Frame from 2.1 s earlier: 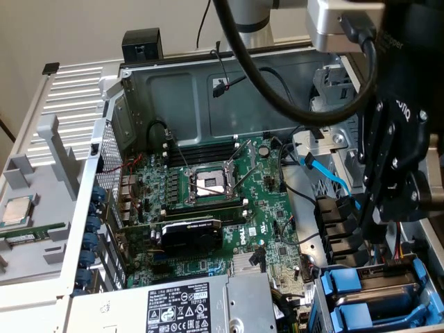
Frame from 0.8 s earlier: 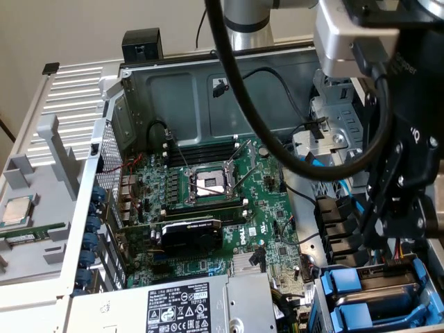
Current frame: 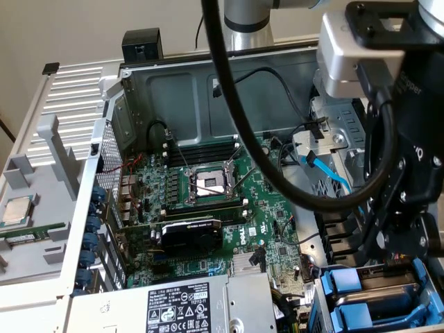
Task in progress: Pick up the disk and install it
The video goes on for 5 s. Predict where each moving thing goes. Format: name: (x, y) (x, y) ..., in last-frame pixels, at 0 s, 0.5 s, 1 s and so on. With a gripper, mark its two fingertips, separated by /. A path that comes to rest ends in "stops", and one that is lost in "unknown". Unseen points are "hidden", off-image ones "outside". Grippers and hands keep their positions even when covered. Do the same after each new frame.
black two-finger gripper: (374, 259)/(370, 253) (374, 260)/(370, 254) (373, 262)/(370, 256) (373, 263)/(370, 257) (373, 263)/(370, 257) (374, 263)/(371, 258) (374, 264)/(371, 259) (374, 266)/(370, 260) (373, 267)/(370, 262) stops

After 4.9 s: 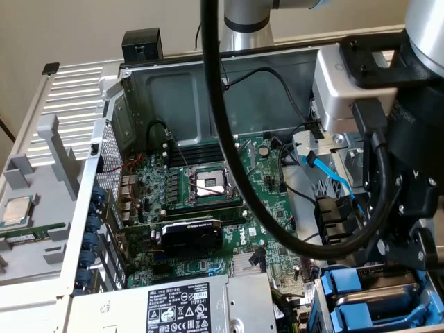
black two-finger gripper: (373, 270)/(369, 264) (372, 272)/(369, 266) (372, 274)/(368, 268) (371, 275)/(368, 270) (371, 277)/(368, 271) stops

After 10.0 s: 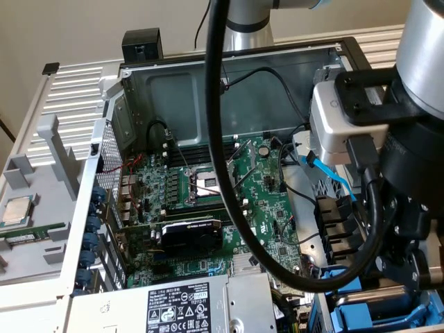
black two-finger gripper: (370, 284)/(366, 279) (370, 284)/(366, 279) (370, 285)/(367, 280) (371, 287)/(368, 281) (374, 284)/(370, 278) (375, 280)/(372, 275) (376, 279)/(372, 274) (376, 279)/(373, 273) stops

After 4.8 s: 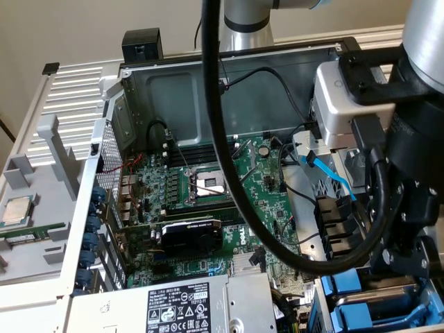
black two-finger gripper: (377, 277)/(374, 271) (378, 275)/(374, 270) (379, 272)/(375, 266) (380, 267)/(377, 261) (380, 264)/(376, 259) (379, 261)/(375, 257) stops

